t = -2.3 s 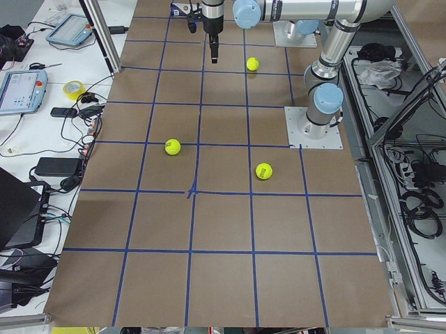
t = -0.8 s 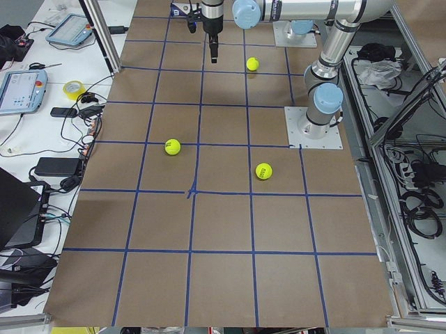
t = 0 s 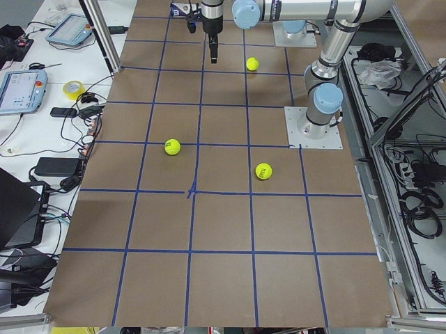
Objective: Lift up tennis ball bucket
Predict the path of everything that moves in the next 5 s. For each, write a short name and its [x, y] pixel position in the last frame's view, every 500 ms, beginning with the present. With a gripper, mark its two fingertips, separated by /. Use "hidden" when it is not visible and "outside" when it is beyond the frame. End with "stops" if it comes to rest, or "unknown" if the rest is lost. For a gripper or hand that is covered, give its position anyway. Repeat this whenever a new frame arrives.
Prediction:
white and blue tennis ball can: [185, 10] [185, 10] [185, 10] [185, 10] [185, 10] [184, 8] [182, 10] [182, 25] [183, 42] [189, 57] [197, 71]
robot's left gripper: [214, 64]/[213, 50] [214, 64]/[213, 50] [214, 64]/[213, 50] [214, 64]/[213, 50] [214, 64]/[213, 50] [214, 64]/[213, 50] [214, 64]/[213, 50] [212, 63]/[211, 50] [209, 64]/[207, 49] stops
robot's right gripper: [187, 2]/outside [186, 10]/[186, 2] [188, 16]/[188, 9] [189, 18]/[190, 11] [190, 18]/[190, 12] [190, 16]/[190, 11] [188, 16]/[185, 11] [189, 32]/[182, 27] [192, 48]/[181, 46] [200, 64]/[189, 63] [204, 74]/[194, 75]

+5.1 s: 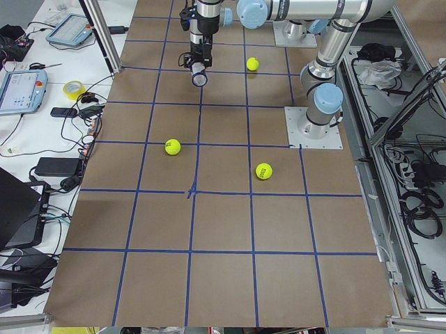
robot's left gripper: [207, 66]/[207, 51] [207, 66]/[208, 51] [208, 66]/[208, 51] [208, 67]/[208, 52] [201, 78]/[202, 61] [197, 87]/[198, 69] [199, 92]/[199, 75] [201, 93]/[201, 76] [206, 94]/[204, 77] [206, 92]/[204, 80] [199, 84]/[199, 80]
robot's right gripper: [204, 76]/[194, 76] [208, 78]/[193, 79] [207, 55]/[190, 54] [209, 18]/[193, 16] [208, 1]/outside outside outside stops

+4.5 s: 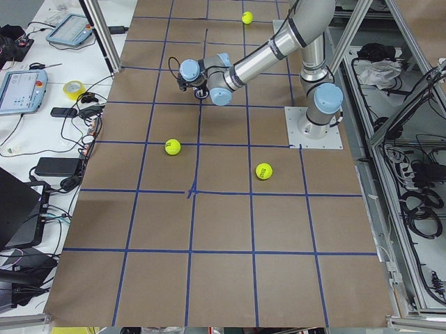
white and blue tennis ball can: [199, 79] [192, 78] [188, 77] [186, 76] [184, 75] [185, 75] stops
robot's left gripper: [206, 92]/[204, 80] [198, 83]/[198, 79] [186, 77]/[185, 75] [182, 68]/[182, 68] [187, 63]/[187, 63] [189, 60]/[189, 60] [189, 62]/[189, 62] [188, 64]/[189, 59] [185, 59]/[187, 48] [186, 46]/[189, 35] [188, 46]/[190, 32]

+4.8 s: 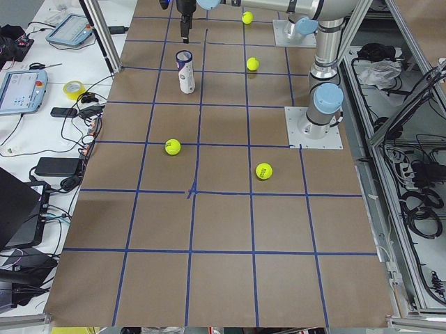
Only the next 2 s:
robot's left gripper: [186, 44]/[189, 30] [194, 52]/[196, 38] [202, 60]/[204, 45] [207, 60]/[208, 46] [207, 60]/[208, 45]

